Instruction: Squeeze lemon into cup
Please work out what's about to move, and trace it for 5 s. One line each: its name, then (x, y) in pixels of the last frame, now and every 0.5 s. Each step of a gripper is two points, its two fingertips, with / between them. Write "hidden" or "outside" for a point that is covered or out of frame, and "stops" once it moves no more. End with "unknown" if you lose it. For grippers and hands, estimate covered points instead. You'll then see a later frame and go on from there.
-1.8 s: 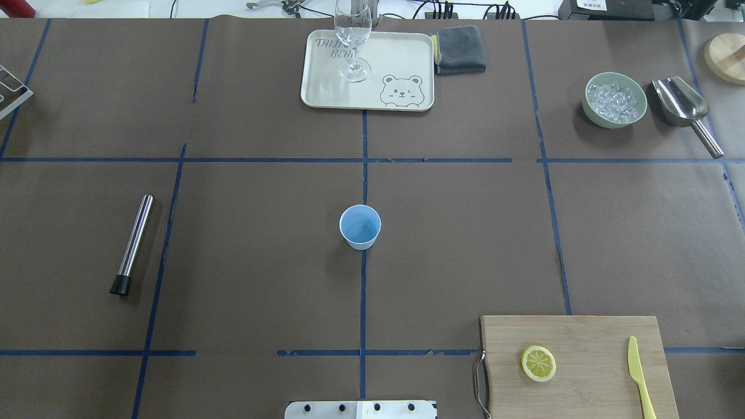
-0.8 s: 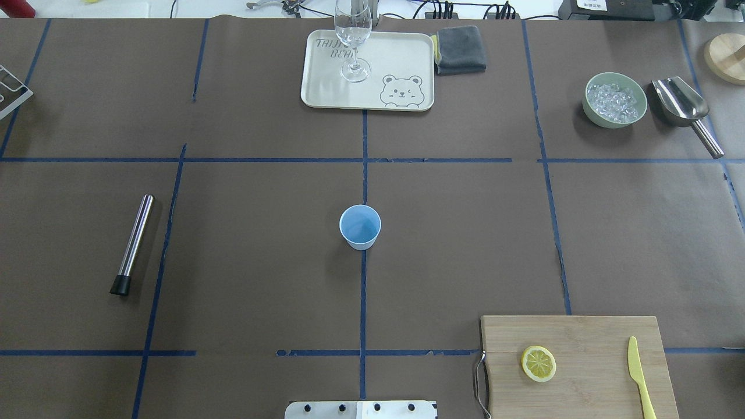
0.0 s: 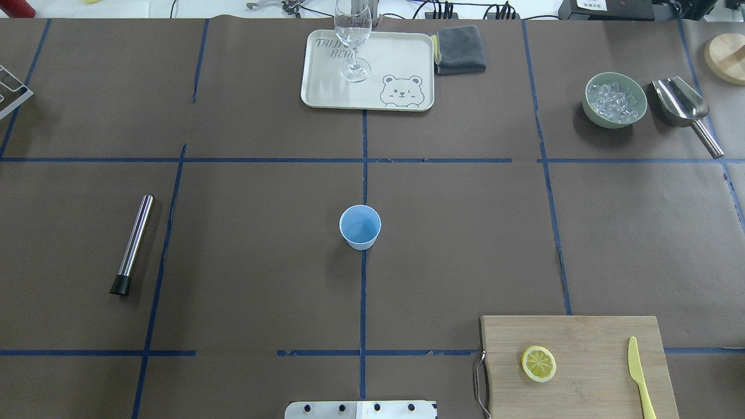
robot's right gripper: outside (622, 212)/(671, 204) (547, 279)/(597, 275) (514, 344)/(564, 340) (514, 366)/(561, 361) (525, 368)/(572, 363) (521, 371)/(568, 365) (516, 371)/(563, 365) (510, 368)/(555, 362) (514, 362)/(555, 356) (518, 358)/(555, 353)

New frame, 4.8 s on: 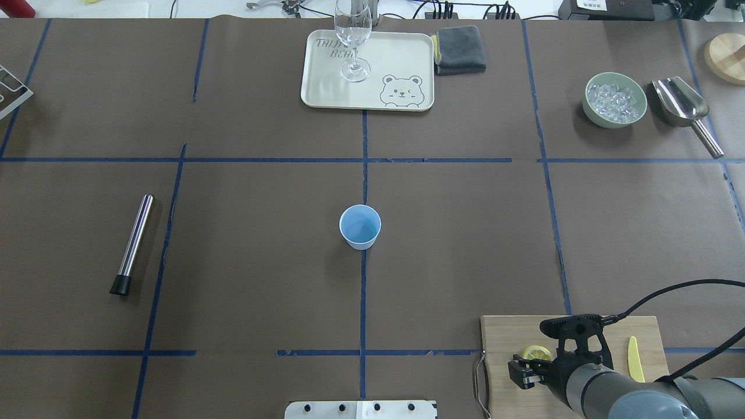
lemon slice: (539, 362) (539, 362) (538, 361) (535, 358) (529, 348) (497, 319) (456, 285) (411, 245) (377, 219) (369, 216) (366, 222)
lemon slice: (538, 363) (538, 363) (538, 363) (535, 359) (529, 350) (497, 321) (456, 287) (412, 248) hidden (405, 241) (405, 241)
lemon slice: (538, 363) (538, 363) (538, 363) (535, 359) (529, 350) hidden hidden (477, 268) stops
lemon slice: (538, 364) (538, 364) (538, 364) (535, 360) (529, 351) (512, 340) (491, 331) hidden hidden hidden hidden
robot's right gripper: (516, 360)/(555, 354) (519, 358)/(555, 352) (520, 358)/(551, 353) (516, 356)/(547, 351) (509, 346)/(541, 341) (487, 331)/(517, 329) (441, 284)/(458, 284) (402, 233)/(420, 234) (367, 207)/(381, 208) (361, 208)/(381, 209) (342, 207)/(391, 209)

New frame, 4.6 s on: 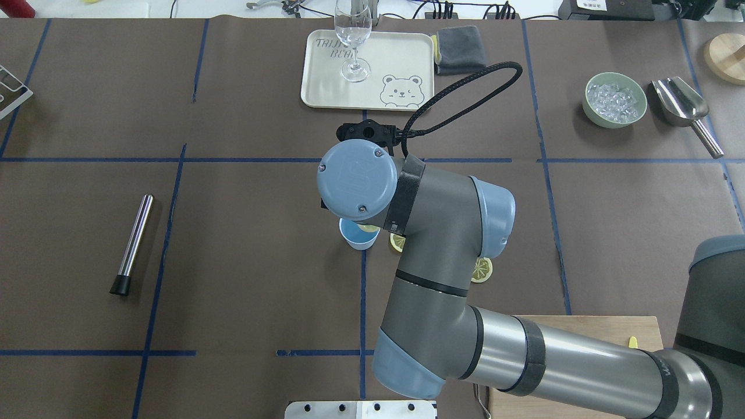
robot's left gripper: outside outside outside outside outside outside outside outside/(28, 116) (54, 156)/(92, 171) (102, 190)/(140, 197) (122, 201)/(158, 207)
robot's right gripper: (355, 208)/(384, 209) (340, 207)/(390, 209) (348, 201)/(398, 200) (412, 176)/(463, 167) (548, 151)/(596, 135) (693, 161)/(744, 147) outside outside outside outside outside

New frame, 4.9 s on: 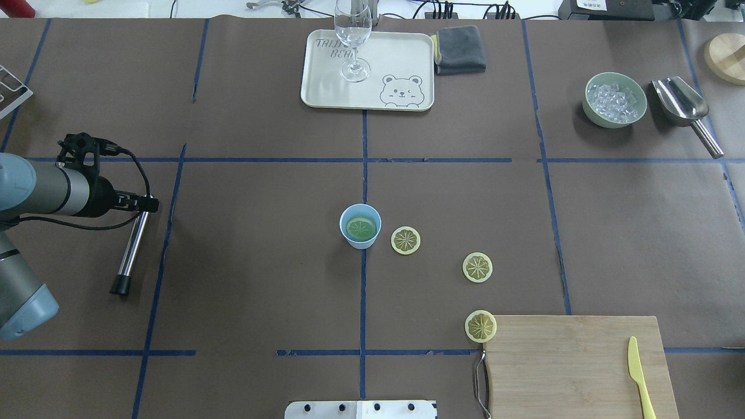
steel muddler with black tip: (133, 244) (133, 244) (133, 244) (135, 244) (143, 235) (186, 204) (241, 167) (294, 147) (343, 177) (371, 175) (370, 193)
robot's left gripper: (121, 200)/(157, 206) (131, 202)/(160, 208) (138, 204)/(166, 210) (149, 207)/(160, 209) (155, 200)/(167, 203) (201, 147)/(212, 154) (251, 104)/(262, 114) (315, 103)/(325, 116) (357, 141)/(367, 155) (384, 137)/(394, 151) (382, 163)/(391, 175)

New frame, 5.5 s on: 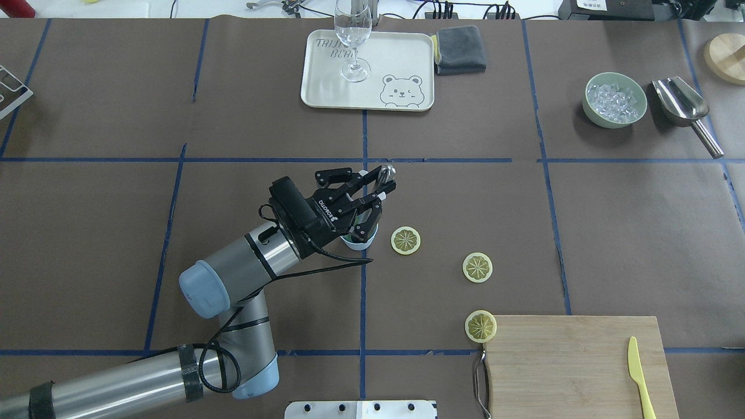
steel muddler with black tip: (374, 204) (325, 188) (277, 171) (228, 155) (141, 175) (100, 201) (106, 215) (119, 227) (125, 232) stops
robot's left gripper: (387, 169)/(397, 181) (397, 116)/(408, 130) (374, 88)/(385, 103) (273, 112)/(282, 123) (164, 135)/(175, 144) (115, 160)/(129, 165) (107, 174)/(121, 176) (126, 190)/(140, 192) (119, 191)/(149, 195) (98, 170)/(142, 185) outside/(20, 156)

